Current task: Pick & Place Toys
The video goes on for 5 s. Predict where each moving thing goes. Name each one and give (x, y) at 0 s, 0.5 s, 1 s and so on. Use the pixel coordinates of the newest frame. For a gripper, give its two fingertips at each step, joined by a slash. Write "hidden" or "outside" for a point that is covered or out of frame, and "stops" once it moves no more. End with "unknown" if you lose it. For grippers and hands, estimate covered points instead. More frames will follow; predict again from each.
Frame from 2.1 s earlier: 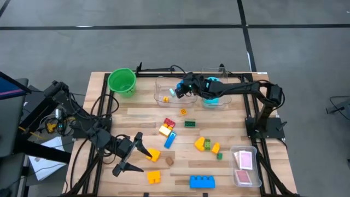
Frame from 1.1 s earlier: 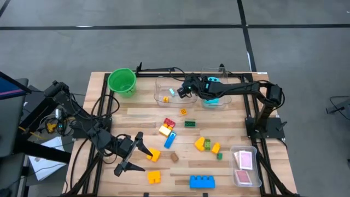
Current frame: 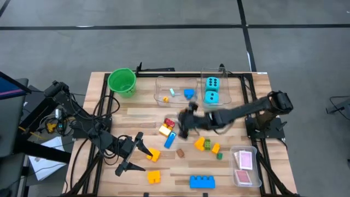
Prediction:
yellow toy block: (153, 155) (153, 155) (153, 155) (154, 155) (154, 155) (152, 151) (154, 140) (154, 139) (154, 139) (155, 137) (156, 136)
brown wooden cylinder: (180, 153) (184, 151) (186, 149) (189, 147) stops
robot's left gripper: (153, 156)/(146, 170) (155, 151)/(150, 166) (160, 158)/(157, 171) (161, 153)/(159, 165) (157, 146)/(158, 158) (149, 150)/(151, 161) (144, 146)/(148, 155) (146, 141)/(151, 153) (143, 133)/(148, 145) (145, 130)/(149, 142) (149, 127)/(153, 140)
robot's right gripper: (175, 122)/(177, 116) (184, 162)/(183, 154) (189, 170)/(188, 161) stops

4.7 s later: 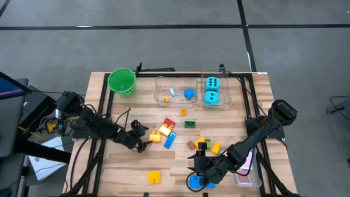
yellow toy block: (155, 137) (156, 136) (156, 137) (156, 138) (156, 133) (161, 104) (172, 89) (172, 85) (171, 90) (171, 98) (171, 99)
robot's left gripper: (147, 128)/(151, 140) (150, 128)/(153, 140) (151, 131)/(153, 137) (152, 134)/(152, 134) (154, 133)/(154, 133) (158, 100)/(158, 100) (169, 88)/(169, 88) (168, 86)/(168, 86) (167, 86)/(167, 87) (164, 84)/(168, 88) (169, 96)/(171, 103)

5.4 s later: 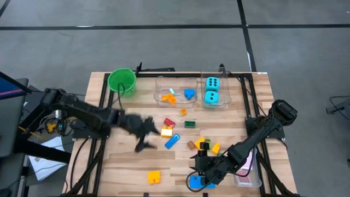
yellow toy block: (154, 177) (154, 177) (154, 177) (154, 177) (155, 174) (157, 168) (162, 157) (169, 133) (166, 94) (160, 90) (162, 91)
robot's left gripper: (161, 135)/(158, 148) (154, 158)/(150, 175) (155, 169)/(152, 186) (155, 169)/(153, 186) (155, 167)/(154, 182) (157, 165)/(156, 175) (161, 154)/(162, 164) (169, 128)/(172, 138) (165, 92)/(170, 100) (158, 89)/(164, 95) (159, 89)/(165, 95)

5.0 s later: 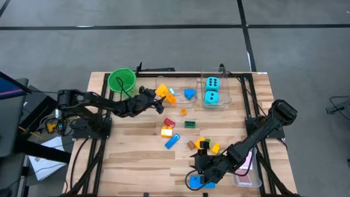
robot's left gripper: (159, 89)/(165, 95) (159, 87)/(165, 93) (159, 88)/(166, 94) (158, 87)/(166, 94) (160, 87)/(169, 96) (167, 121)/(168, 135) (164, 122)/(165, 136) (165, 124)/(166, 137) (165, 125)/(166, 137) (165, 126)/(166, 136) (169, 127)/(169, 133)

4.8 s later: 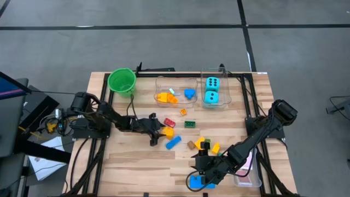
yellow toy block: (167, 132) (180, 141) (180, 141) (180, 141) (180, 141) (181, 140) (181, 139) (181, 138) (182, 137) (182, 128) (175, 92)
long blue brick: (173, 142) (180, 151) stops
robot's left gripper: (166, 127)/(166, 135) (169, 120)/(169, 121) (173, 136)/(172, 143) (182, 130)/(183, 144) (181, 132)/(181, 146) (180, 132)/(180, 146) (180, 133)/(180, 145) (180, 134)/(180, 143) (181, 133)/(182, 143) (181, 122)/(182, 133) (174, 90)/(178, 99)

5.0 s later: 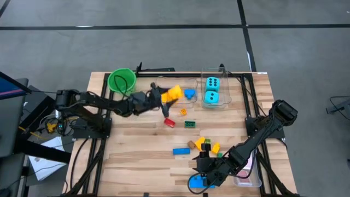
robot's left gripper: (174, 90)/(178, 99) (170, 85)/(176, 92) (169, 84)/(175, 91) (169, 84)/(175, 91) (169, 84)/(175, 91) (169, 83)/(176, 91) (174, 91)/(179, 101) (177, 109)/(179, 122) (171, 117)/(172, 129) stops

